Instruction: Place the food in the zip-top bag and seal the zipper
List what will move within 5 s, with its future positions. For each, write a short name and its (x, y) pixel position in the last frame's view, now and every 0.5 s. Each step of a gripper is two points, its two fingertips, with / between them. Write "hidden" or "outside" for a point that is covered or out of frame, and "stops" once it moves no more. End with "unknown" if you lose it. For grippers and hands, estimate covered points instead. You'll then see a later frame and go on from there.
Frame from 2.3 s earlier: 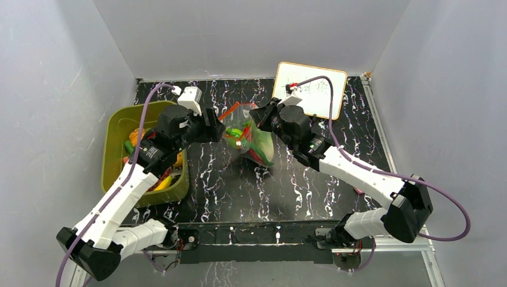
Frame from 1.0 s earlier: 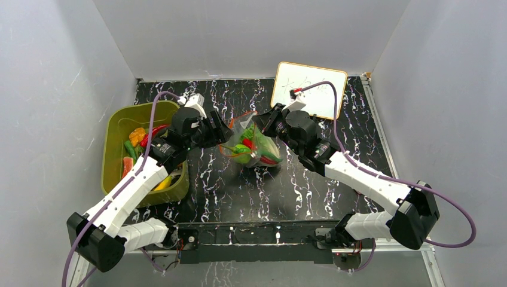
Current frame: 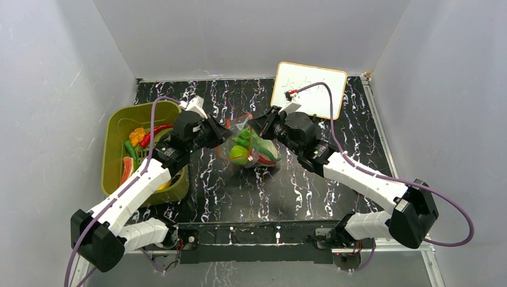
robot's left gripper: (232, 133)/(232, 133) (244, 127)/(244, 127) (243, 131)/(243, 131) (244, 140)/(245, 140) (226, 132)/(238, 130) (206, 140)/(217, 139) (213, 138)/(222, 138) (228, 145)/(230, 145) (232, 130)/(232, 130) (238, 127)/(238, 127) (244, 129)/(244, 129)
robot's right gripper: (249, 121)/(249, 121) (242, 126)/(242, 126) (241, 124)/(241, 124) (241, 123)/(241, 123) (247, 123)/(247, 123) (254, 119)/(254, 119) (257, 121)/(257, 121) (258, 121)/(258, 121) (264, 126)/(264, 126) (265, 117)/(265, 117) (270, 124)/(270, 124)

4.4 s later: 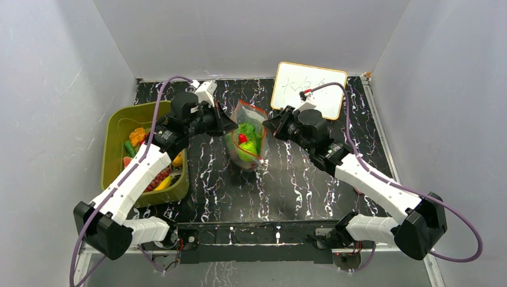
clear zip-top bag with orange zipper: (247, 136) (250, 138) (253, 141) (256, 143) (257, 140) (260, 142) (260, 144) (257, 142) (253, 137) (255, 140) (256, 142)
robot's left gripper: (237, 125)/(237, 125) (241, 125)/(241, 125) (245, 132)/(245, 132) (244, 133)/(244, 133) (245, 132)/(245, 132) (245, 136)/(245, 136) (240, 140)/(240, 140) (234, 136)/(234, 136) (242, 125)/(242, 125) (250, 131)/(250, 131) (244, 136)/(246, 135)
robot's right gripper: (264, 122)/(264, 122) (272, 122)/(272, 122) (268, 124)/(268, 124) (268, 126)/(268, 126) (274, 122)/(274, 122) (269, 122)/(269, 122) (267, 123)/(267, 123) (269, 121)/(269, 121) (274, 118)/(274, 118) (277, 116)/(277, 116) (273, 120)/(273, 120)

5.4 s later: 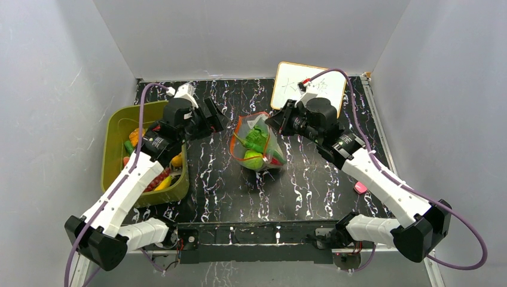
long red chili pepper: hidden hidden (154, 132) (154, 132) (154, 132) (154, 132) (155, 131) (158, 130) (161, 128) (163, 122) (177, 114)
robot's left gripper: (208, 127)/(228, 120) (182, 126)/(203, 117) (153, 122)/(169, 114) (134, 130)/(153, 128) (136, 133)/(151, 137) (136, 134)/(150, 138) (141, 138)/(154, 141) (150, 139)/(154, 140) (155, 133)/(159, 133) (157, 139)/(161, 138) (179, 122)/(182, 120)

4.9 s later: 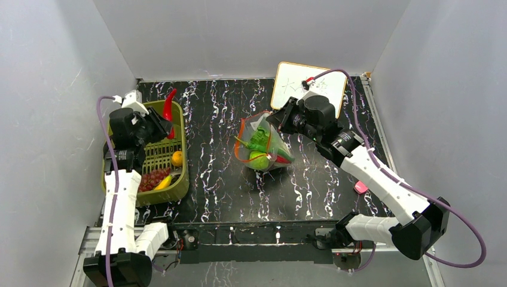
clear zip-top bag with orange zipper: (262, 143) (257, 139) (256, 134) (260, 134) (263, 135) (252, 142) (261, 138) (255, 142) (243, 142) (246, 143) (252, 143)
long red chili pepper: (169, 113) (197, 115) (225, 121) (247, 128) (250, 133) (246, 138) (253, 141) (249, 143) (251, 146) stops
robot's left gripper: (167, 125)/(170, 123) (196, 122)/(198, 120) (229, 132)/(230, 131) (247, 140)/(249, 139) (250, 143)/(255, 141) (224, 143)/(235, 141) (222, 147)/(230, 146) (240, 145)/(240, 145) (244, 132)/(244, 132) stops
robot's right gripper: (267, 118)/(267, 118) (263, 113)/(263, 113) (260, 107)/(260, 107) (258, 110)/(258, 110) (258, 111)/(258, 111) (259, 113)/(259, 113) (260, 115)/(260, 115) (262, 118)/(262, 118) (264, 127)/(264, 127) (260, 130)/(260, 130) (267, 124)/(267, 124)

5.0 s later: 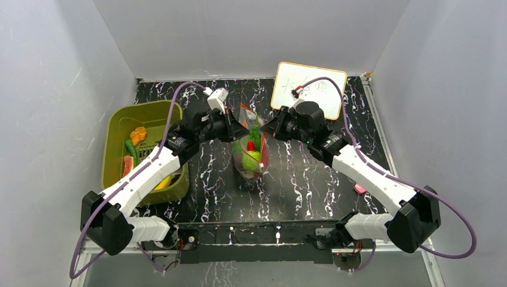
clear zip-top bag with orange zipper: (250, 143) (266, 141) (274, 140) (265, 138) (272, 136) (272, 128) (269, 130) (271, 134) (264, 136) (262, 143) (263, 146)
long red chili pepper: (252, 148) (273, 151) (285, 155) (274, 148) (280, 147) (280, 143) (275, 145) (278, 150) (272, 151) stops
robot's left gripper: (249, 131)/(249, 131) (249, 128)/(249, 128) (253, 127)/(253, 127) (251, 133)/(251, 133) (255, 130)/(255, 130) (256, 125)/(256, 125) (259, 117)/(259, 117) (260, 119)/(260, 119) (256, 121)/(256, 121) (245, 124)/(249, 124) (243, 114)/(249, 114)
robot's right gripper: (261, 128)/(261, 128) (269, 118)/(269, 118) (276, 118)/(276, 118) (281, 119)/(281, 119) (277, 114)/(277, 114) (280, 113)/(280, 113) (280, 107)/(280, 107) (285, 109)/(285, 109) (278, 115)/(278, 115) (268, 122)/(268, 122) (265, 124)/(265, 124)

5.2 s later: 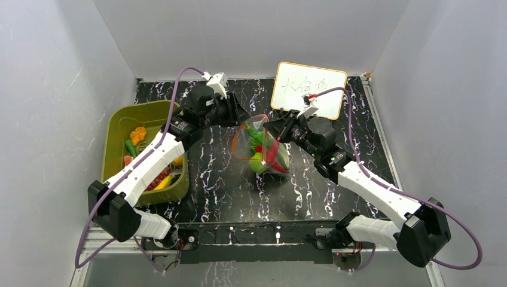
clear zip-top bag with orange zipper: (262, 146) (261, 146) (261, 146) (260, 140) (259, 134) (260, 137) (261, 139) (260, 142) (265, 141) (268, 142) (273, 152)
long red chili pepper: (273, 154) (270, 152) (270, 151) (269, 145) (269, 141) (270, 144) (270, 145) (270, 145) (276, 142) (281, 141) (275, 148)
robot's left gripper: (243, 116)/(249, 116) (242, 123)/(248, 122) (248, 127)/(248, 127) (254, 126)/(255, 126) (233, 122)/(241, 121) (232, 128)/(240, 125) (237, 131)/(242, 129) (246, 125)/(247, 125) (254, 132)/(254, 133) (254, 134)/(254, 134) (249, 134)/(254, 134)
robot's right gripper: (264, 123)/(264, 123) (264, 122)/(264, 122) (264, 122)/(264, 122) (264, 110)/(264, 110) (263, 110)/(263, 110) (262, 112)/(262, 112) (260, 115)/(260, 115) (259, 114)/(259, 114) (255, 113)/(255, 113) (249, 119)/(249, 119) (249, 123)/(249, 123)

